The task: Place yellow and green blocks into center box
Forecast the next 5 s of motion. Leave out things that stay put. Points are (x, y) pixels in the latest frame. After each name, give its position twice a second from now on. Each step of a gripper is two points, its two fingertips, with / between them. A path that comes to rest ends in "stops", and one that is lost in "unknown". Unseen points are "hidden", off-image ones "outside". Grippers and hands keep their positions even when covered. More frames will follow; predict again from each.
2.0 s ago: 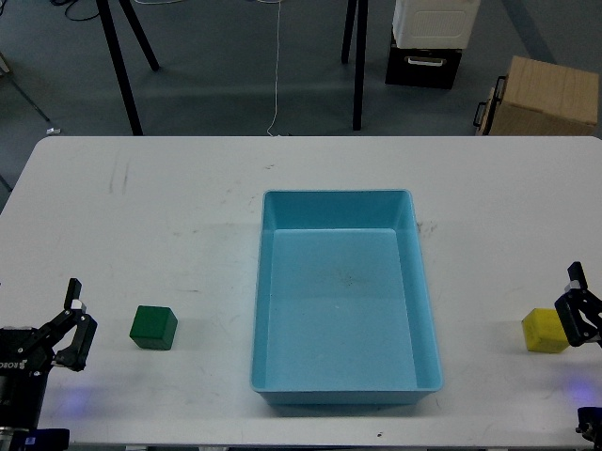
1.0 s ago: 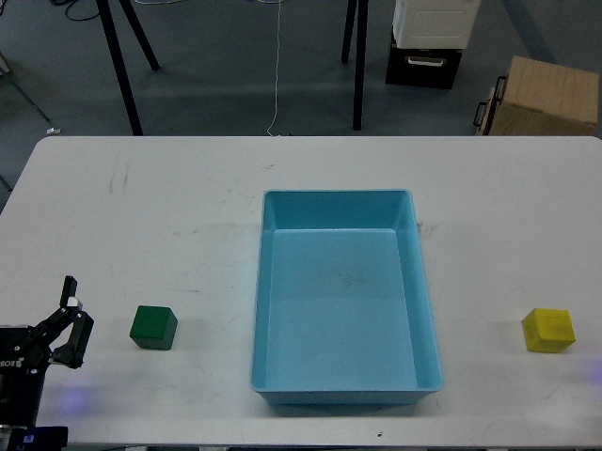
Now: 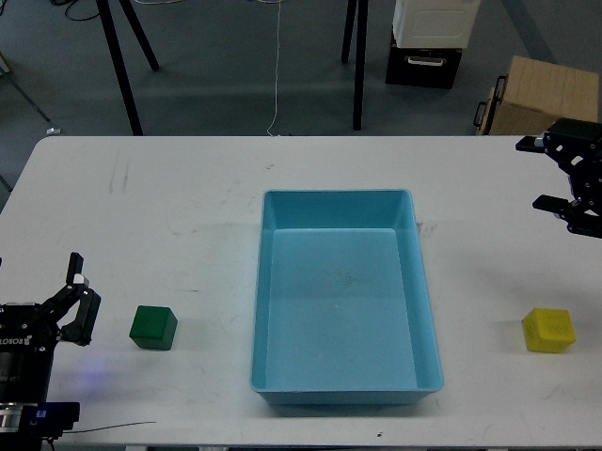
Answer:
yellow block: (548, 331) (548, 331) (548, 331) (548, 331) (540, 331) (520, 288) (408, 304) (358, 318) (358, 323) (358, 327) (358, 329)
light blue plastic box: (343, 296) (343, 296) (343, 296) (343, 296) (343, 296) (343, 296) (343, 296) (344, 296) (351, 297) (357, 298) (359, 298)
robot's left gripper: (6, 257)/(81, 259) (13, 252)/(88, 254) (19, 255)/(93, 257) (22, 258)/(96, 260) (25, 264)/(97, 266) (23, 264)/(95, 266) (24, 264)/(96, 266) (24, 266)/(96, 268) (25, 266)/(97, 268) (25, 263)/(97, 265) (27, 252)/(99, 255)
robot's right gripper: (525, 141)/(537, 197) (490, 243)/(546, 251) (533, 322)/(591, 319) (513, 334)/(569, 333) (526, 331)/(526, 331) (472, 233)/(472, 233) (373, 258)/(373, 258) (354, 306)/(354, 306) (338, 302)/(388, 305) (376, 160)/(413, 201) outside/(527, 26)

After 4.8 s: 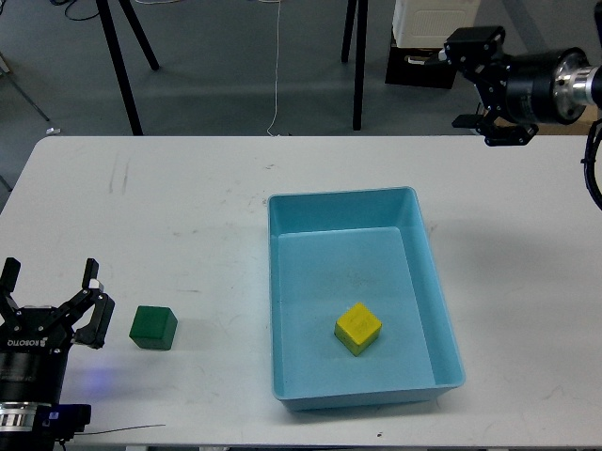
robot's left gripper: (26, 256)/(98, 258) (34, 249)/(105, 252) (35, 245)/(107, 249) (29, 241)/(101, 244) outside/(69, 216) outside/(14, 180) outside (148, 109)/(142, 169) (205, 185)/(157, 201) (163, 275)/(110, 272) (160, 323)/(109, 324)
robot's right gripper: outside/(484, 64) outside/(586, 41) outside outside outside/(581, 256) outside/(588, 258) outside/(597, 260) outside stops

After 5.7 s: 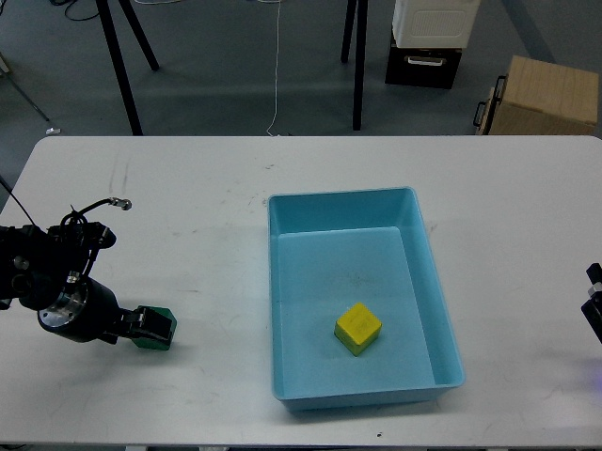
green block: (153, 328) (166, 277) (237, 201) (326, 237) (372, 280) (383, 286) stops
robot's left gripper: (156, 337)/(124, 336) (150, 318)/(150, 318) (234, 182)/(234, 182) (327, 268)/(323, 266) (375, 303)/(335, 276) (397, 271)/(353, 250) (446, 40)/(402, 85) outside outside/(26, 102) outside/(63, 281) (69, 287)/(139, 301)

